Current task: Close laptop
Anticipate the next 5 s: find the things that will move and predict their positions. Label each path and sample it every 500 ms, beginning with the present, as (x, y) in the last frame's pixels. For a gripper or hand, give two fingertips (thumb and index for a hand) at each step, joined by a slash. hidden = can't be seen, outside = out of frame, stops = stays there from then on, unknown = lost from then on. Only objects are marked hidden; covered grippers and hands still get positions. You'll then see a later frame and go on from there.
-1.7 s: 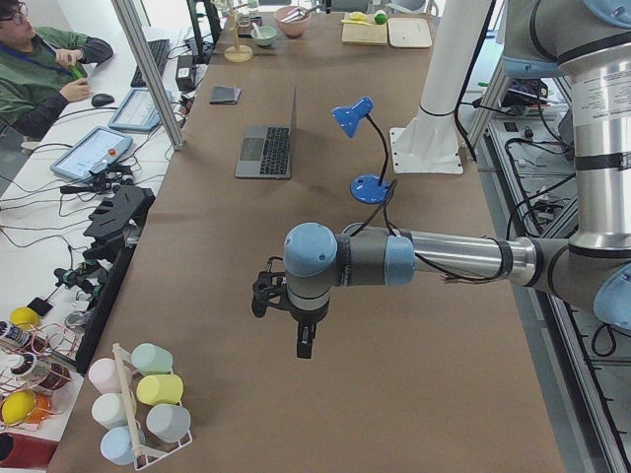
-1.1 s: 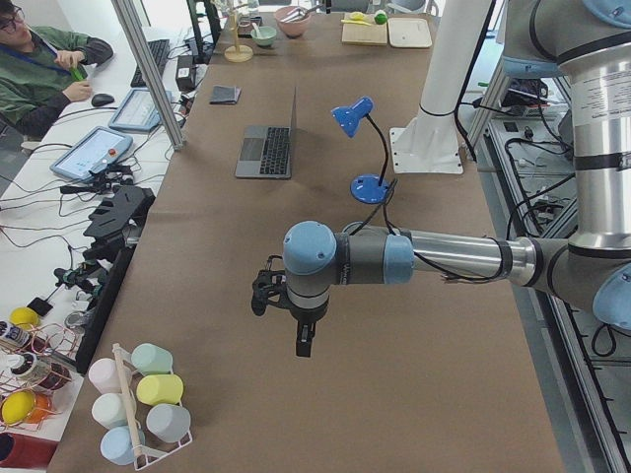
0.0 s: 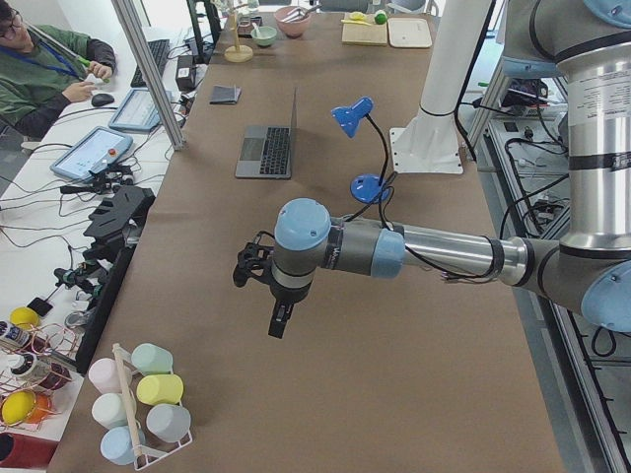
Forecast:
green-handled grabber stick: (63, 49) (69, 53) (76, 57) (80, 60) (81, 61) (82, 62) (80, 57) (75, 45) (71, 33) (62, 37) (53, 41)
hand on the left: (90, 83)/(95, 88) (90, 83)/(95, 88) (90, 83)/(95, 88) (90, 83)/(95, 88) (90, 83)/(95, 88) (90, 83)/(95, 88) (89, 81)/(94, 86) (88, 79)/(94, 84) (87, 76)/(94, 81) (67, 82)/(73, 87) (47, 87)/(53, 93)
hand on the right: (91, 69)/(100, 78) (96, 71)/(106, 79) (102, 74)/(111, 80) (103, 74)/(113, 80) (101, 72)/(110, 78) (94, 70)/(102, 75) (83, 59)/(88, 62) (72, 40)/(72, 36) (60, 20)/(55, 11) (67, 13)/(63, 6) (74, 5)/(71, 1)
robot's left gripper: (278, 332)/(290, 296) (246, 318)/(265, 286) (230, 300)/(253, 270) (240, 254)/(260, 227) (260, 199)/(274, 173) (275, 169)/(284, 144) (285, 143)/(289, 120) (293, 138)/(296, 118) (302, 133)/(303, 125) (303, 128)/(303, 128) (301, 128)/(301, 128)
robot's right gripper: (312, 7)/outside (309, 6)/outside (306, 8)/outside (307, 23)/(302, 15) (308, 43)/(306, 34) (311, 59)/(311, 50) (315, 68)/(316, 58) (321, 77)/(323, 66) (321, 82)/(322, 78) (317, 87)/(317, 87) (305, 93)/(305, 93)

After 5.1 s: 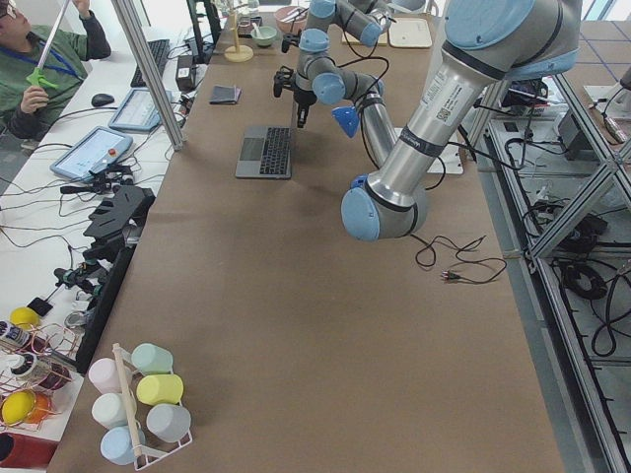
hand on the left: (42, 89)/(48, 95) (45, 83)/(51, 89) (48, 78)/(54, 84) (50, 72)/(56, 79) (52, 72)/(58, 80) (55, 73)/(61, 81) (51, 82)/(57, 89) (47, 95)/(52, 100) (49, 93)/(54, 98) (56, 80)/(61, 85) (62, 72)/(67, 78)
hand on the right: (76, 4)/(73, 0) (71, 15)/(66, 11) (66, 25)/(59, 21) (61, 36)/(52, 32) (57, 32)/(48, 28) (53, 28)/(44, 23) (59, 19)/(52, 14) (69, 9)/(64, 4) (69, 16)/(64, 12) (62, 37)/(54, 34) (58, 52)/(49, 50)
robot's left gripper: (300, 128)/(300, 128) (295, 130)/(295, 130) (281, 131)/(281, 131) (264, 135)/(264, 135) (255, 144)/(255, 144) (248, 150)/(248, 150) (239, 155)/(239, 155) (237, 165)/(237, 165) (240, 169)/(240, 169) (241, 169)/(241, 169) (243, 151)/(243, 150)
robot's right gripper: (302, 93)/(302, 93) (291, 96)/(291, 96) (284, 99)/(284, 99) (272, 102)/(272, 102) (260, 110)/(260, 110) (254, 115)/(254, 115) (251, 121)/(251, 121) (250, 125)/(250, 125) (252, 128)/(252, 128) (252, 129)/(252, 129) (247, 122)/(247, 121)

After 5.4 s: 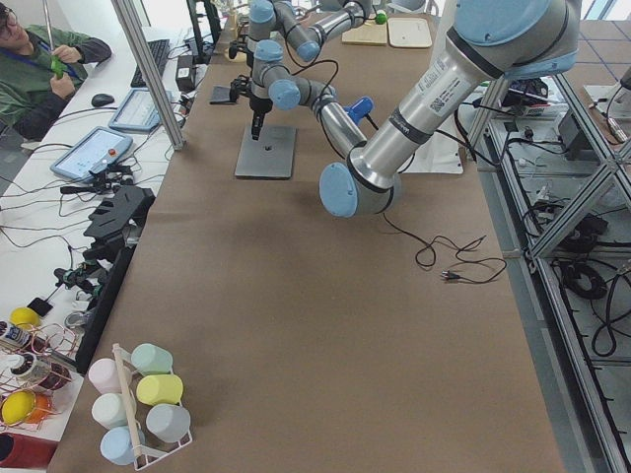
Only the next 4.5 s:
hand on the left: (65, 75)/(70, 80) (65, 75)/(71, 80) (65, 76)/(71, 81) (60, 79)/(65, 85) (54, 82)/(59, 88) (53, 83)/(58, 89) (56, 81)/(60, 87) (58, 79)/(62, 84) (61, 76)/(66, 81) (63, 74)/(68, 79)
hand on the right: (60, 55)/(51, 52) (58, 39)/(49, 33) (56, 23)/(48, 15) (65, 15)/(59, 9) (75, 7)/(70, 3) (79, 8)/(74, 2) (78, 14)/(73, 6) (73, 23)/(66, 15) (66, 34)/(58, 28) (62, 40)/(53, 35)
robot's left gripper: (255, 140)/(256, 134) (269, 145)/(279, 128) (268, 224)/(284, 201) (285, 326)/(302, 293) (303, 346)/(315, 309) stops
robot's right gripper: (252, 101)/(254, 94) (282, 48)/(281, 36) (310, 15)/(306, 5) (330, 9)/outside stops

